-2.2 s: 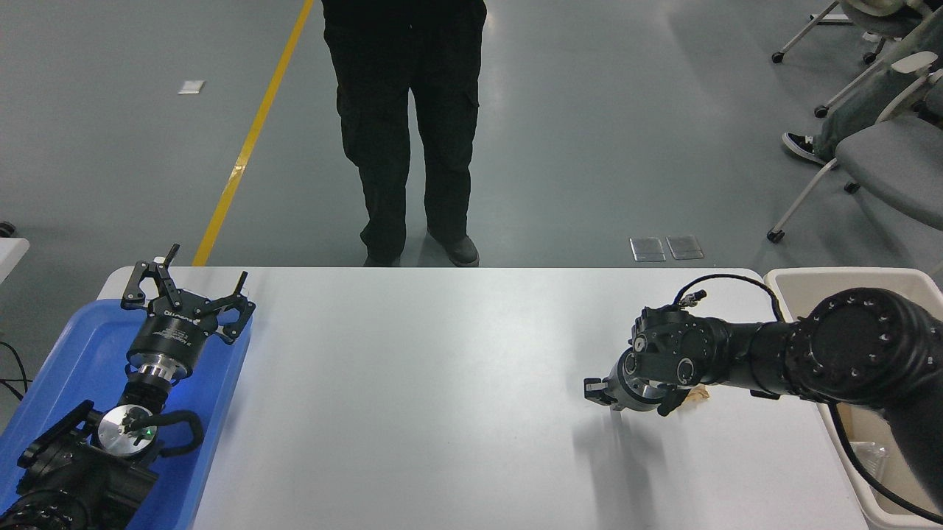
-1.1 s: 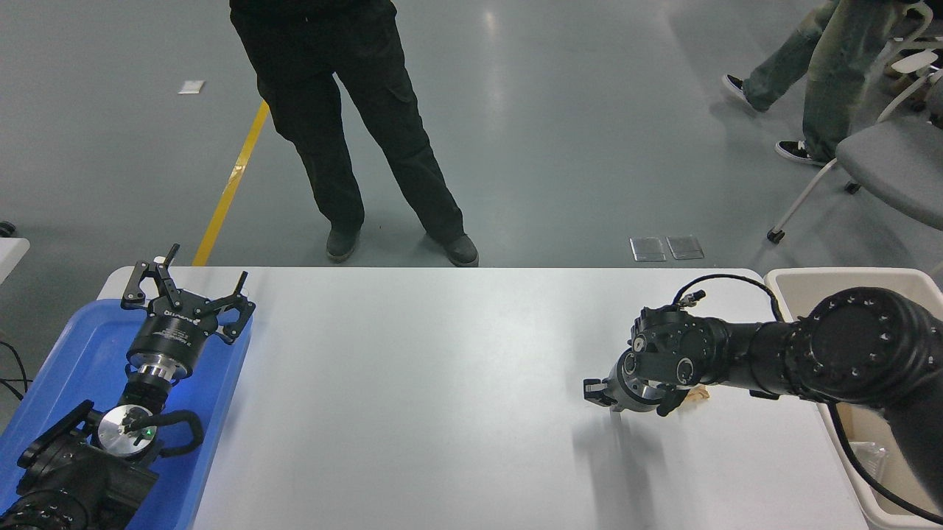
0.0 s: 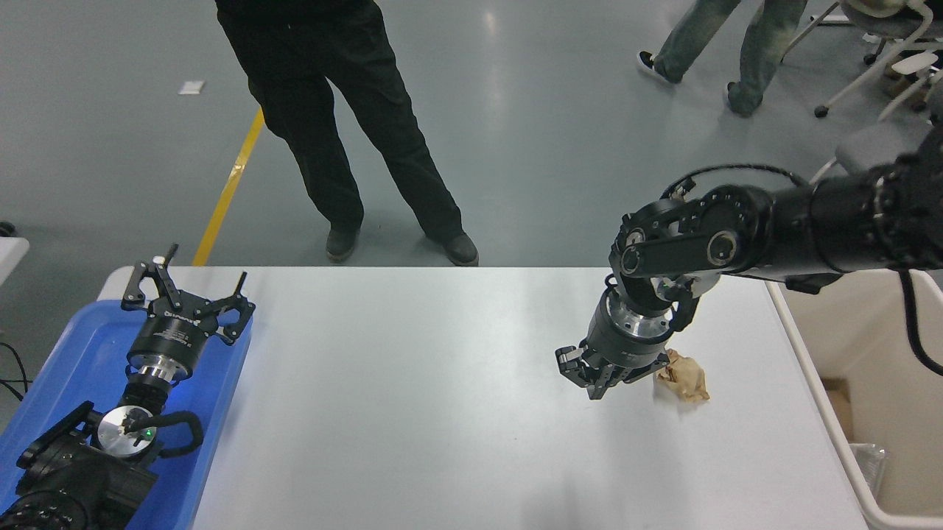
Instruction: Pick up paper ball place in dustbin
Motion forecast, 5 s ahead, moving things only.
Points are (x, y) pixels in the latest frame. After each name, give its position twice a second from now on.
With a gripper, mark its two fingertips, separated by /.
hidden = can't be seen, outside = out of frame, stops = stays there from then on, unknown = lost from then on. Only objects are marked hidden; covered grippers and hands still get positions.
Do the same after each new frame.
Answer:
robot's right gripper: (596, 392)/(596, 392) (583, 288)/(662, 287) (633, 228)/(722, 231) (650, 215)/(742, 217) (670, 275)/(750, 281) (676, 339)/(743, 340) (661, 354)/(721, 365) (659, 352)/(716, 369) (660, 358)/(716, 375) (668, 368)/(701, 378) (677, 385)/(677, 385)

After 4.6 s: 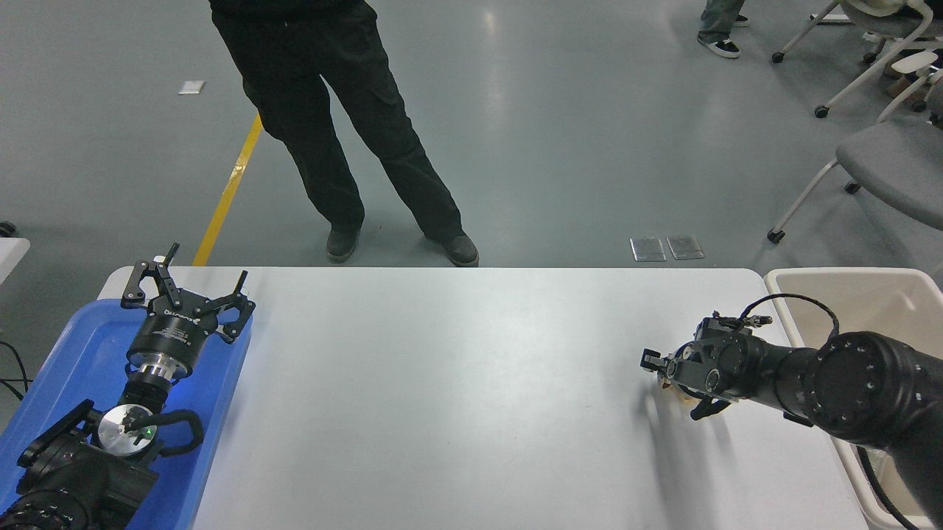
crumpled brown paper ball: (682, 381) (679, 387) (689, 372) (695, 326) (706, 271) (832, 304) (931, 340) hidden (930, 385) (922, 381) hidden
robot's right gripper: (674, 373)/(694, 379) (677, 383)/(677, 383) (687, 371)/(687, 371) (676, 341)/(676, 341) (685, 265)/(685, 265) (806, 264)/(806, 264) (942, 362)/(942, 362) outside (928, 378)/(928, 378) (900, 364)/outside (901, 355)/outside

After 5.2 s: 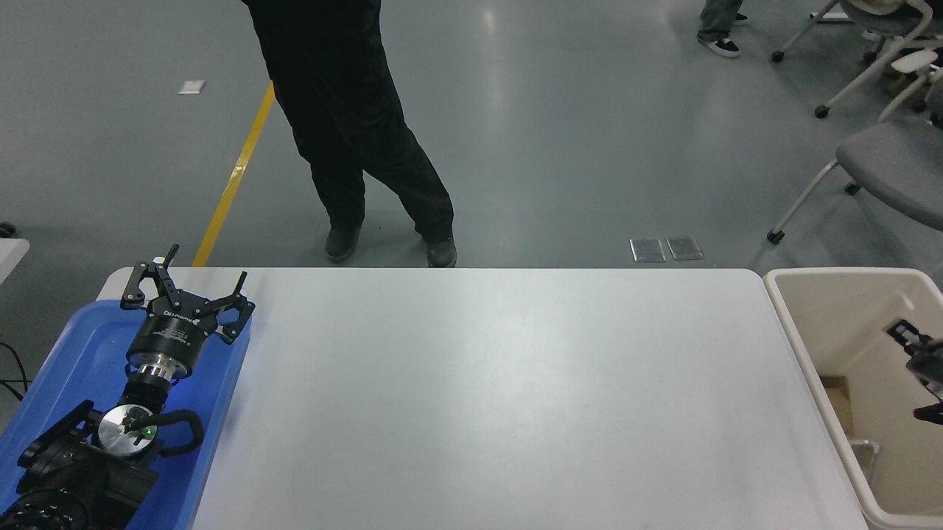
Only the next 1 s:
robot's right gripper: (907, 341)/outside (868, 318)/(941, 354) (742, 279)/(821, 300)

